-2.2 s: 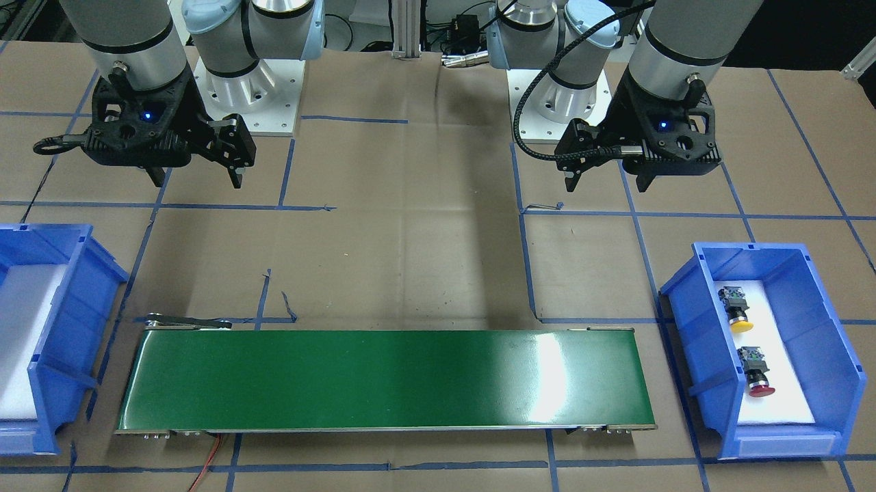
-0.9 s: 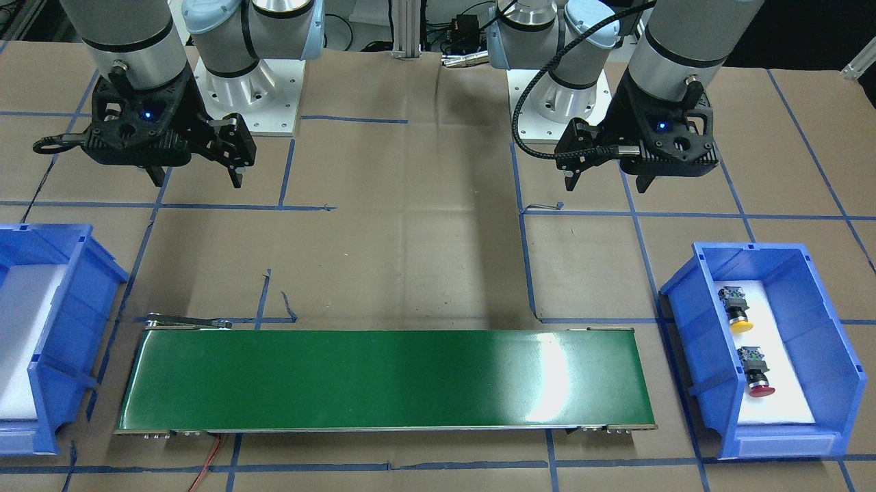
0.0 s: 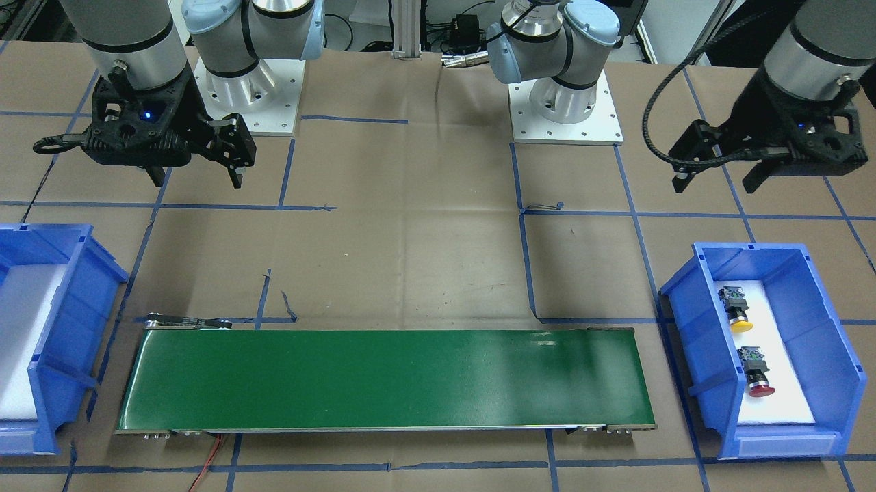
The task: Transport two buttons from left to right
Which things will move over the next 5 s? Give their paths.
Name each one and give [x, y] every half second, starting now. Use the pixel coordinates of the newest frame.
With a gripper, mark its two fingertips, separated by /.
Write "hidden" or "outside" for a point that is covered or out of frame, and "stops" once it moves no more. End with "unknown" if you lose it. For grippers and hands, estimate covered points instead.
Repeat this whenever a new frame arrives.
yellow push button: [735, 309] [735, 309] [735, 309] [735, 309] [735, 309] [735, 309] [735, 309] [735, 309] [738, 308] [747, 306] [762, 302]
robot's left gripper: [740, 190]/[676, 189] [826, 198]/[766, 201] [857, 233]/[803, 241] [821, 265]/[770, 269] [803, 293]/[754, 292] [782, 302]/[735, 300] [760, 306]/[715, 303] [755, 311]/[711, 309] [750, 315]/[717, 314] [752, 316]/[732, 316] [788, 301]/[767, 300]

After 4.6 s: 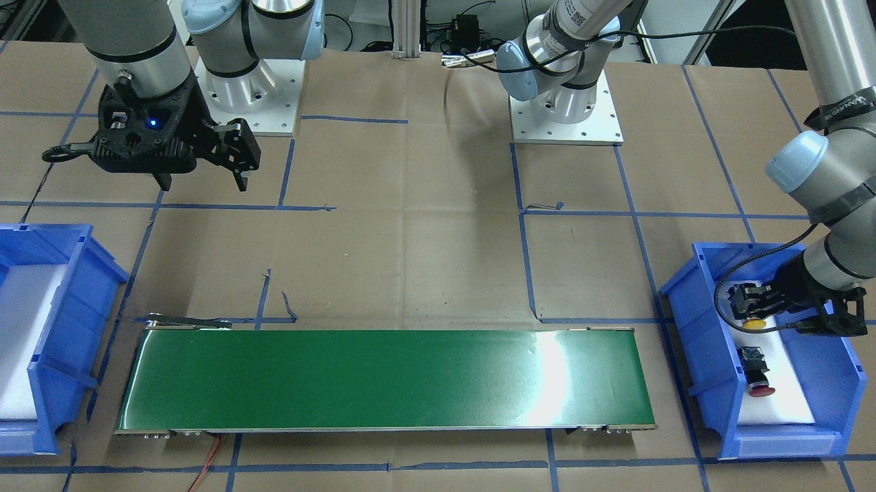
yellow push button: [749, 306] [765, 301] [781, 296] [748, 298] [656, 320] [608, 349] [564, 375] [564, 375] [555, 375] [541, 374] [526, 373]
robot's left gripper: [755, 315]/[736, 315] [798, 297]/[776, 296] [831, 292]/[807, 290] [761, 309]/[736, 308] [645, 326]/[620, 327] [586, 363]/[562, 364] [575, 378]/[552, 379] [581, 380]/[556, 382] [606, 376]/[554, 380] [643, 335]/[582, 341] [697, 317]/[632, 321]
robot's right gripper: [242, 188]/[173, 187] [242, 187]/[173, 186] [242, 188]/[172, 186] [242, 188]/[173, 187] [242, 188]/[173, 187] [246, 198]/[179, 197] [263, 211]/[199, 212] stops

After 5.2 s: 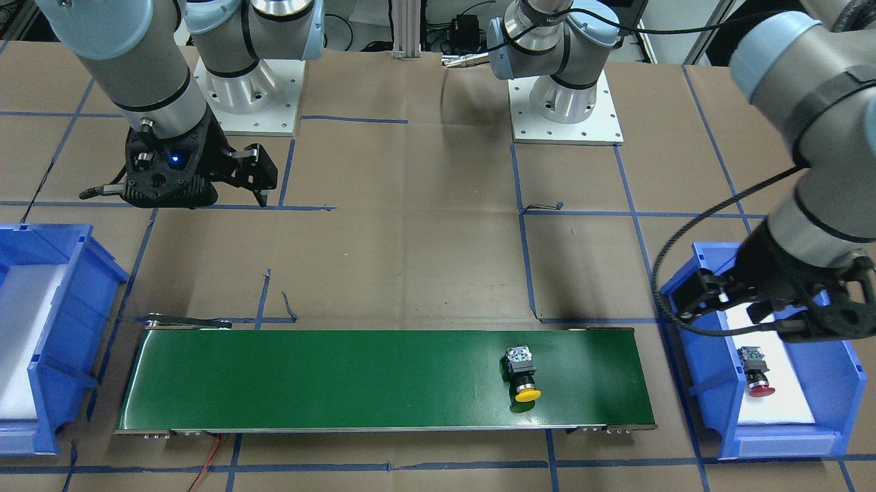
yellow push button: [521, 373] [509, 373] [495, 374] [482, 374] [468, 374] [453, 374] [438, 374] [424, 374] [410, 374] [395, 374] [380, 374]
red push button: [754, 370] [754, 370] [754, 370] [754, 370] [754, 370] [754, 370] [756, 369] [775, 360] [794, 349] [812, 327] [724, 331]
robot's left gripper: [738, 317]/[673, 321] [841, 315]/[778, 315] [842, 325]/[785, 323] [814, 340]/[760, 338] [794, 351]/[743, 349] [781, 359]/[733, 357] [773, 362]/[731, 360] [767, 365]/[746, 364] [796, 341]/[773, 340] [818, 314]/[793, 314] [739, 322]/[712, 320]
robot's right gripper: [262, 203]/[198, 205] [262, 201]/[198, 203] [262, 201]/[198, 203] [262, 202]/[197, 203] [261, 202]/[196, 203] [261, 202]/[197, 203] [261, 202]/[197, 203] [263, 208]/[199, 209] [266, 247]/[203, 249] [271, 275]/[210, 277] [279, 300]/[220, 301]

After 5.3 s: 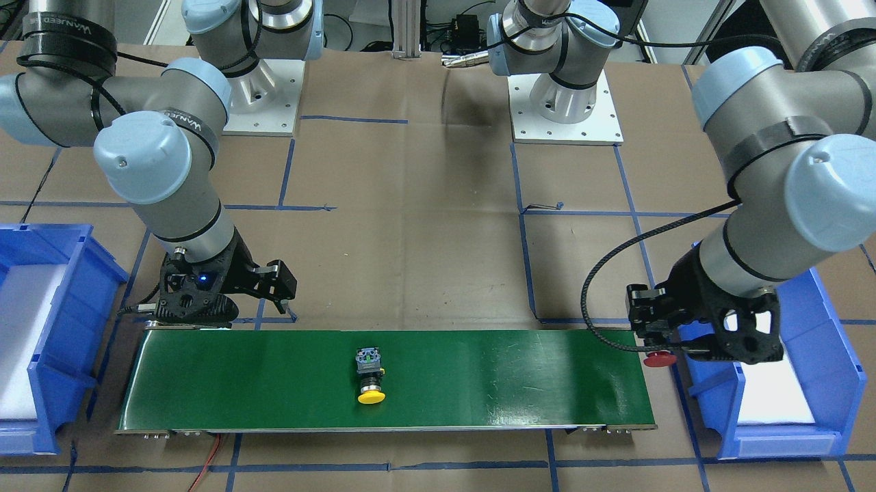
yellow push button: [370, 374] [355, 374] [339, 374] [324, 375] [309, 375] [295, 376] [281, 376] [267, 377] [250, 377] hidden hidden
red push button: [656, 336] [611, 354] [596, 381] [587, 384] [577, 386] [568, 388] [555, 388] [542, 388] [527, 388] [513, 388] [500, 388]
robot's left gripper: [668, 324]/[641, 324] [619, 342]/[594, 342] [606, 370]/[582, 370] [609, 376]/[583, 376] [635, 369]/[579, 372] [670, 338]/[607, 341] [660, 251]/[593, 251] [639, 212]/[575, 212] stops
robot's right gripper: [282, 308]/[223, 309] [284, 315]/[226, 317] [286, 333]/[227, 334] [301, 343]/[244, 341] [313, 349]/[257, 348] [316, 353]/[261, 351] [315, 354]/[260, 351] [289, 363]/[235, 358] [271, 364]/[237, 360] [241, 364]/[215, 361] [76, 311]/[44, 309]

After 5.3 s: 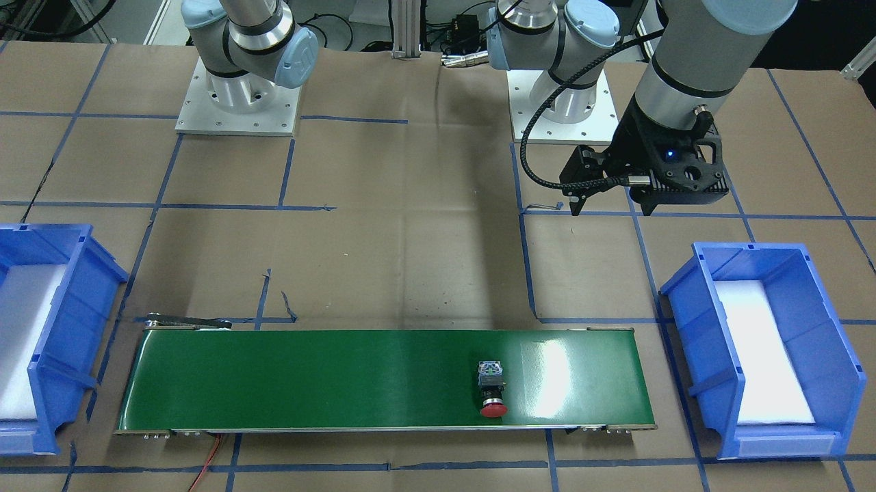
yellow push button: hidden hidden hidden [22, 292] [34, 298] stops
red push button: [491, 388] [477, 389] [464, 389] [449, 390] [435, 390] [420, 390] [405, 390] [390, 390] [375, 390] [360, 390] [346, 390]
robot's right gripper: outside outside [20, 283]/outside [45, 279]/[21, 280] [54, 283]/[31, 285] [58, 285]/[5, 287] [19, 291]/outside outside [110, 297]/[40, 297] [207, 292]/[140, 291] [245, 298]/[180, 299]

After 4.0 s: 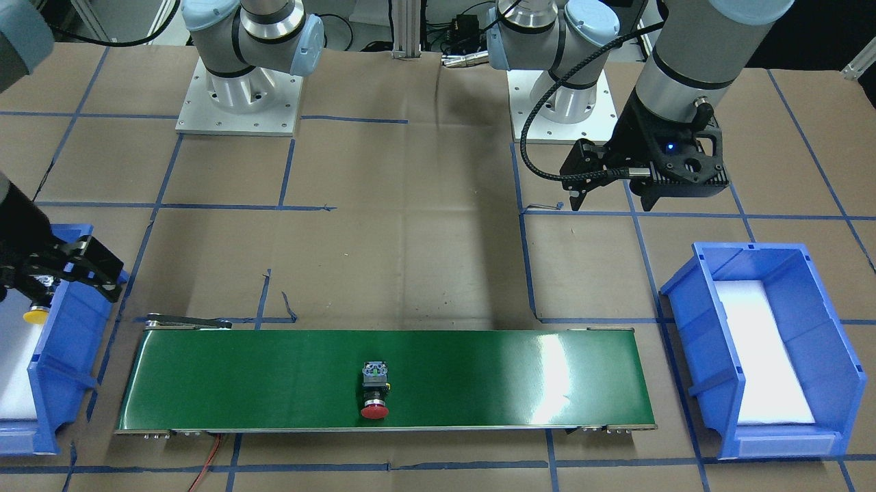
red push button: [375, 390] [360, 390] [346, 390] [331, 390] [315, 391] [299, 391] [284, 391] [269, 392] [242, 387] [209, 378] [176, 369]
robot's right gripper: [108, 297]/[37, 297] [205, 292]/[138, 291] [244, 297]/[179, 299] [273, 323]/[210, 328] [286, 352]/[223, 357] [303, 361]/[244, 364] [312, 362]/[254, 364] [302, 369]/[246, 370] [271, 377]/[220, 376] [258, 378]/[228, 377] [224, 363]/[198, 361]

